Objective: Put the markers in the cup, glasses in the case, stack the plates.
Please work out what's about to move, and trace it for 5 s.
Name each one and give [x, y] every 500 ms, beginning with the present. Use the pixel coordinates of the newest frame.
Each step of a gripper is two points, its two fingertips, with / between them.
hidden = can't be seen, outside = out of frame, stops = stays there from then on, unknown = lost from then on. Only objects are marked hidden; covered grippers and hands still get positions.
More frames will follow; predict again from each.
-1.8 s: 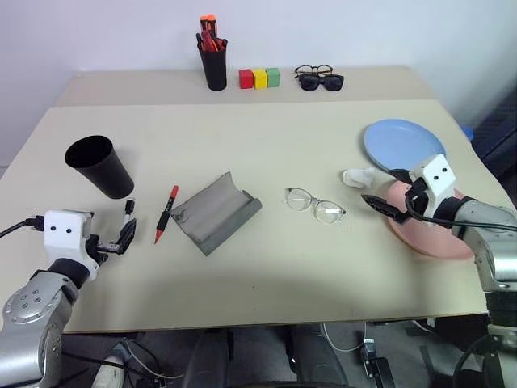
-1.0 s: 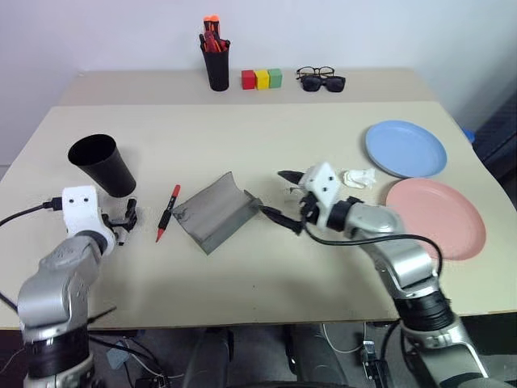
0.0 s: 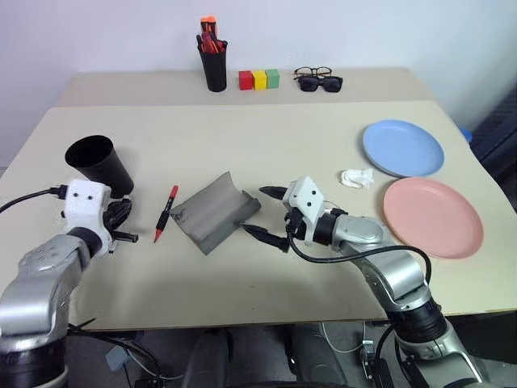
white marker with black cap: [119, 226] [34, 95] [78, 129] [107, 167] stops
red and black marker: [166, 214] [166, 214] [166, 214] [166, 214] [164, 212] [161, 211] [119, 158] [66, 113] [81, 138] [95, 162] [95, 162]
left gripper: [129, 201]/[121, 201] [36, 70]/[26, 70] [74, 101]/[66, 103] [114, 116]/[90, 112] [138, 153]/[121, 150] [162, 191]/[151, 189] [123, 147]/[114, 147] [67, 102]/[59, 103] [149, 167]/[136, 156] [231, 233]/[213, 208] [233, 236]/[220, 213]
right gripper: [242, 226]/[258, 189] [211, 179]/[235, 143] [207, 189]/[230, 153] [210, 190]/[233, 154] [212, 192]/[235, 157] [214, 194]/[237, 160] [207, 189]/[231, 153] [197, 180]/[223, 145] [237, 194]/[258, 157] [278, 207]/[292, 170] [287, 208]/[301, 172]

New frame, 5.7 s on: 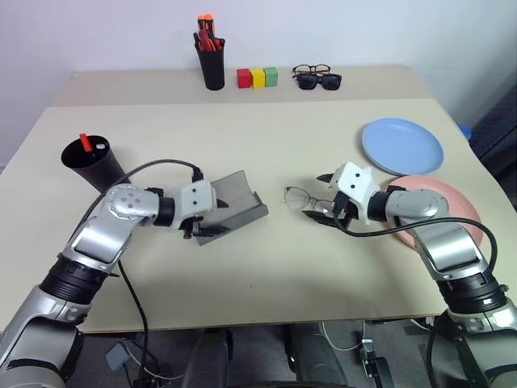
clear wire-frame glasses: [315, 205] [315, 205] [333, 174] [338, 173] [335, 170] [328, 164] [274, 172] [213, 196] [225, 216] [231, 214] [228, 221]
left gripper: [231, 230]/[229, 205] [201, 228]/[190, 205] [180, 233]/[162, 215] [197, 242]/[181, 221] [216, 241]/[200, 219] [212, 240]/[197, 220] [185, 235]/[168, 216] [162, 232]/[142, 216] [166, 233]/[145, 217] [183, 168]/[179, 165] [209, 187]/[204, 183]
right gripper: [301, 211]/[316, 178] [307, 207]/[318, 189] [305, 185]/[310, 181] [317, 178]/[324, 173] [325, 180]/[332, 173] [325, 164]/[330, 158] [272, 173]/[277, 169] [213, 197]/[214, 187] [225, 223]/[217, 199] [250, 213]/[254, 180] [282, 221]/[292, 190]

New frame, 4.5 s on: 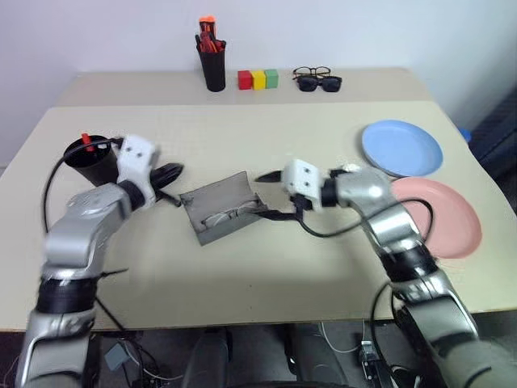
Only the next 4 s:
gray glasses case: [224, 209] [220, 216] [227, 236] [232, 238] [229, 239] [230, 239] stops
clear wire-frame glasses: [231, 214] [228, 221] [229, 234] hidden hidden hidden hidden hidden hidden
blue plate: [403, 148] [403, 148] [403, 148] [403, 148] [396, 143] [408, 141] [430, 172] [434, 196] [438, 221]
left gripper: [183, 168]/[179, 165] [209, 187]/[204, 183] [224, 212]/[219, 207] [230, 227]/[225, 222] [217, 204]/[212, 201] [219, 203]/[214, 200] [221, 196]/[216, 194] [217, 199]/[212, 196] [213, 201]/[208, 199]
right gripper: [250, 213]/[254, 180] [282, 221]/[292, 190] [285, 212]/[296, 181] [315, 179]/[330, 152] [371, 160]/[376, 148] [380, 164]/[385, 156] [403, 198]/[411, 190] [379, 187]/[387, 177] [355, 175]/[364, 164]

